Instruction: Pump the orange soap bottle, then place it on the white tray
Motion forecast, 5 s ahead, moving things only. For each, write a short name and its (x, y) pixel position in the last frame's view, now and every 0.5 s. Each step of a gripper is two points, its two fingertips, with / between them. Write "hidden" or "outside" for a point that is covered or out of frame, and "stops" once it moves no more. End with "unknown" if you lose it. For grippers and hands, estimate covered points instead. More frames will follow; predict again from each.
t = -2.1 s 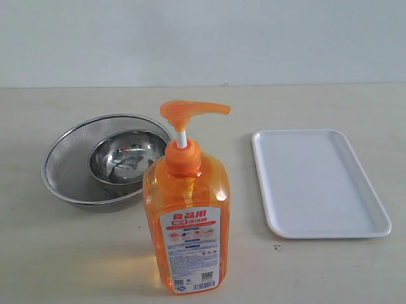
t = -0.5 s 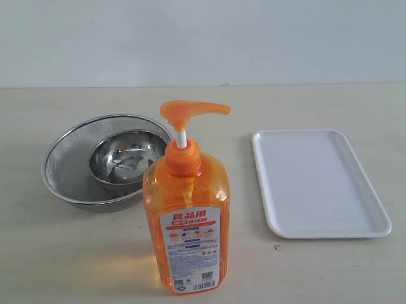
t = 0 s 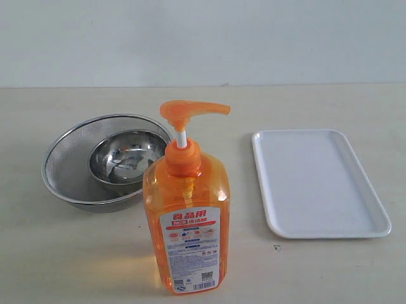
robot's right gripper: outside outside outside (354, 144)/(354, 144) (310, 171)/(310, 171) (302, 185)/(302, 185) (282, 193)/(282, 193) (267, 188)/(286, 148) (266, 187)/(283, 148) (256, 235)/(259, 166) (231, 256)/(240, 185)

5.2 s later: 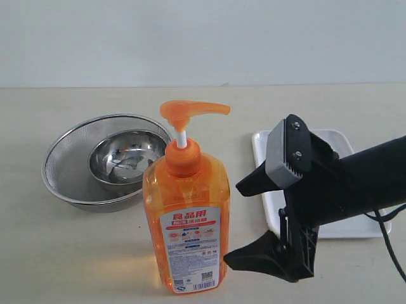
orange soap pump bottle: (188, 206) (188, 204) (187, 202) (185, 203) (183, 205) (182, 206) (180, 207) (177, 208) (176, 208) (175, 207) (176, 200)
robot's right gripper: (228, 260)/(238, 191) (214, 228)/(228, 166) (206, 234)/(217, 176) (183, 252)/(188, 183) (174, 261)/(179, 189) (171, 258)/(180, 190) (171, 258)/(180, 190) (172, 256)/(181, 190) (174, 243)/(180, 198) (173, 243)/(180, 199) (173, 232)/(184, 192)

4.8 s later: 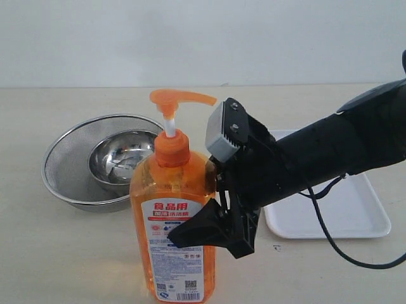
orange soap pump bottle: (174, 206) (178, 191) (185, 176) (199, 156) (203, 150) (213, 147) (221, 145) (225, 139) (233, 126) (241, 114) (237, 114)
robot's right gripper: (173, 238)/(182, 196) (176, 221)/(190, 184) (182, 205)/(200, 172) (195, 186)/(217, 158) (201, 179)/(224, 153) (202, 177)/(225, 149) (212, 167)/(237, 140) (213, 163)/(240, 138) (216, 135)/(246, 111) (225, 121)/(259, 105) (231, 117)/(266, 103)

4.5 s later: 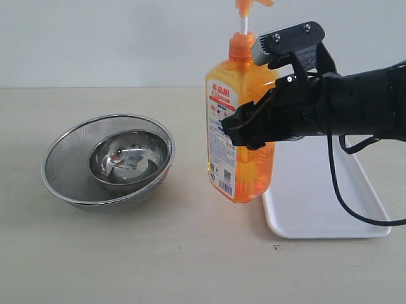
orange soap pump bottle: (241, 114) (237, 114) (233, 114) (224, 117) (213, 122) (207, 121) (202, 119) (200, 118) stops
robot's right gripper: (225, 121)/(259, 105) (231, 117)/(266, 103) (220, 126)/(253, 111) (196, 113)/(230, 95) (195, 124)/(227, 107) (190, 126)/(222, 105) (186, 121)/(216, 98) (184, 122)/(214, 98) stops

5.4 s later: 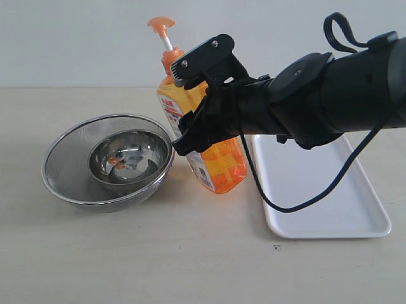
orange soap pump bottle: (199, 119) (203, 113) (197, 115) (193, 115) (192, 114) (192, 114) (192, 114) (192, 114) (192, 114) (191, 112) (191, 110)
robot's right gripper: (182, 123)/(213, 100) (186, 118)/(217, 94) (181, 116)/(211, 91) (177, 121)/(205, 97) (177, 121)/(205, 97) (176, 121)/(205, 97) (176, 122)/(205, 97) (176, 122)/(205, 97) (176, 122)/(205, 97) (177, 121)/(205, 96) (177, 119)/(204, 94)

